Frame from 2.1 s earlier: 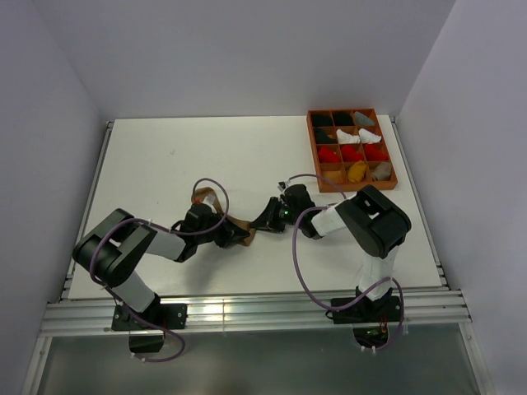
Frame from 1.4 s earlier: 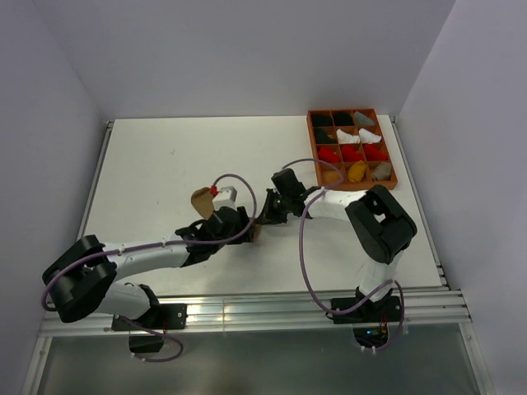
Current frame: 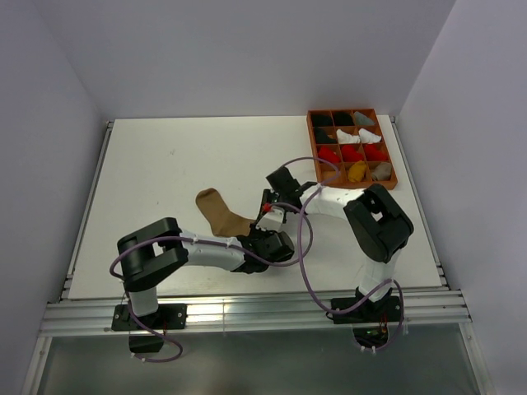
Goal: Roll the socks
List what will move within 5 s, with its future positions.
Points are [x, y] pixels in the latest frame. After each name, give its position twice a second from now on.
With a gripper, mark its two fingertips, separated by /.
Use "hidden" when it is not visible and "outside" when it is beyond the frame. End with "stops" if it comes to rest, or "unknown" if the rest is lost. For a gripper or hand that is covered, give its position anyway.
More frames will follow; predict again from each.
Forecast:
robot's left gripper: [258, 236]/[258, 236] [251, 235]/[251, 235] [249, 236]/[249, 236] [250, 236]/[250, 236] [242, 232]/[250, 229] [254, 231]/[266, 233] [256, 232]/[260, 233] [258, 235]/[258, 235] [254, 233]/[254, 233] stops

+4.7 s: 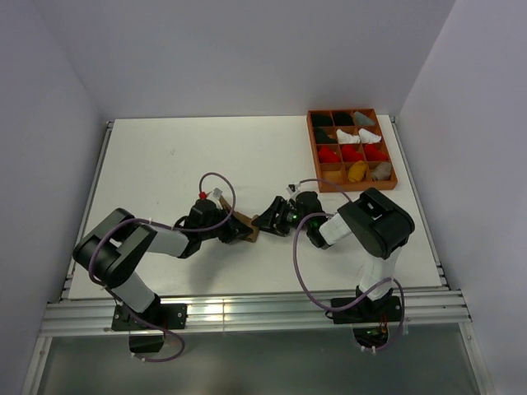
robot's left gripper: [252, 231]/[252, 231] [251, 231]/[251, 231] [240, 231]/[249, 228] [252, 229]/[265, 230] [255, 229]/[260, 230] [255, 231]/[258, 232] [254, 231]/[256, 231] [254, 230]/[255, 230] [252, 231]/[254, 230] [244, 230]/[255, 229] [255, 227]/[267, 230]
robot's right gripper: [252, 222]/[259, 227] [254, 224]/[254, 224] [255, 223]/[255, 223] [258, 224]/[258, 224] [259, 224]/[259, 224] [254, 222]/[266, 227] [263, 218]/[273, 224] [256, 225]/[263, 230] [257, 227]/[257, 227] [259, 220]/[259, 220] [262, 224]/[262, 224]

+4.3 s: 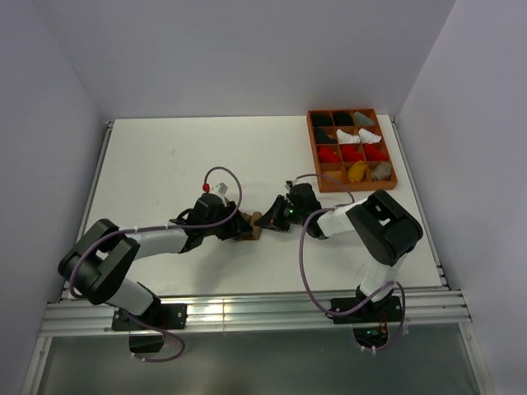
robot's left gripper: [243, 232]/[252, 229] [253, 226]/[266, 229] [254, 228]/[264, 231] [260, 230]/[264, 232] [257, 229]/[260, 229] [253, 230]/[255, 229] [252, 231]/[254, 230] [239, 229]/[250, 227] [250, 223]/[261, 225] [254, 226]/[264, 229] [258, 227]/[261, 228]
robot's right gripper: [257, 223]/[257, 223] [261, 220]/[261, 220] [262, 224]/[262, 224] [260, 223]/[266, 225] [261, 217]/[270, 223] [258, 219]/[265, 225] [258, 222]/[258, 222] [259, 214]/[259, 214] [260, 219]/[260, 219] [260, 220]/[260, 220] [255, 219]/[264, 222]

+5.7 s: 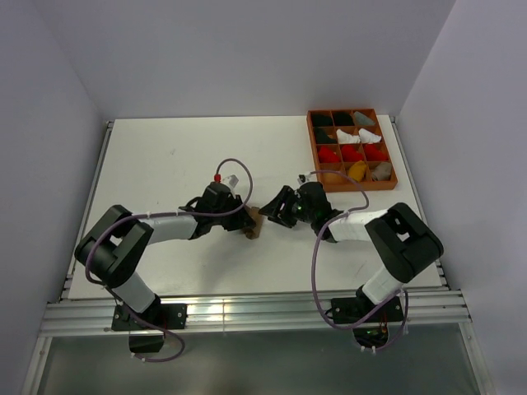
brown sock: [245, 216] [245, 216] [244, 214] [243, 212] [246, 213] [248, 213] [252, 215] [254, 213] stops
robot's left gripper: [252, 224]/[254, 224] [251, 222]/[253, 221] [250, 223]/[253, 221] [225, 220]/[235, 217] [225, 208]/[232, 206] [224, 206]/[228, 204] [225, 206]/[229, 204] [223, 213]/[227, 210] [236, 218]/[250, 219] [261, 215]/[279, 223] [267, 220]/[270, 221]
robot's right gripper: [260, 210]/[268, 216] [255, 214]/[262, 220] [256, 217]/[256, 217] [253, 215]/[253, 215] [254, 218]/[254, 218] [261, 217]/[261, 217] [268, 219]/[268, 219] [272, 218]/[272, 218] stops

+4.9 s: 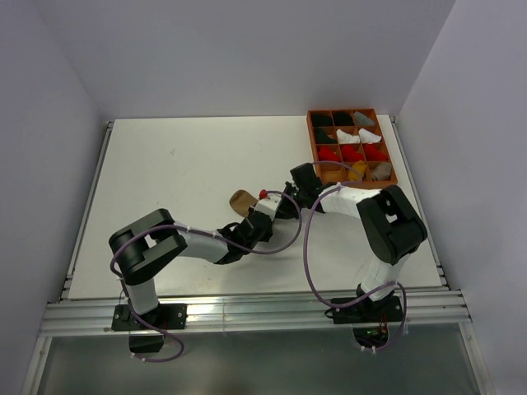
robot's left gripper: [266, 219]/[271, 222] [266, 219]/[267, 219] [257, 217]/[258, 217] [255, 216]/[256, 215] [255, 213]/[257, 212] [237, 206]/[244, 203] [235, 195]/[241, 193] [221, 213]/[226, 211] [239, 214]/[249, 213] [260, 216]/[273, 220] [258, 215]/[265, 217]
robot's right gripper: [271, 216]/[271, 216] [271, 212]/[280, 220] [271, 208]/[278, 215] [263, 208]/[269, 215] [261, 209]/[262, 210] [259, 209]/[259, 209] [259, 211]/[259, 211] stops

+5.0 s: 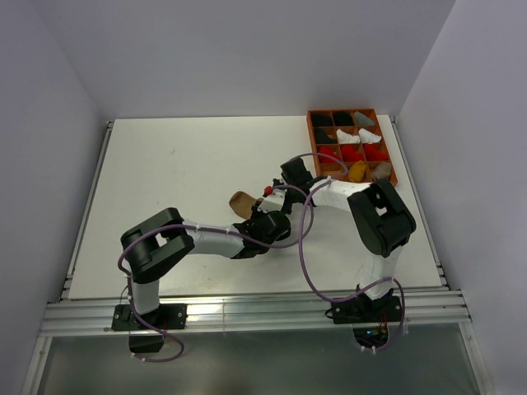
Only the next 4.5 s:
robot's left gripper: [258, 215]/[264, 216] [258, 218]/[258, 218] [253, 213]/[253, 213] [250, 207]/[250, 207] [251, 206]/[251, 206] [253, 216]/[253, 216] [247, 222]/[256, 220] [255, 220]/[267, 222] [258, 217]/[270, 222] [256, 216]/[265, 219]
robot's right gripper: [262, 214]/[262, 214] [258, 214]/[264, 218] [264, 210]/[271, 216] [259, 204]/[266, 210] [250, 195]/[256, 202] [254, 207]/[257, 210] [262, 211]/[266, 212] stops

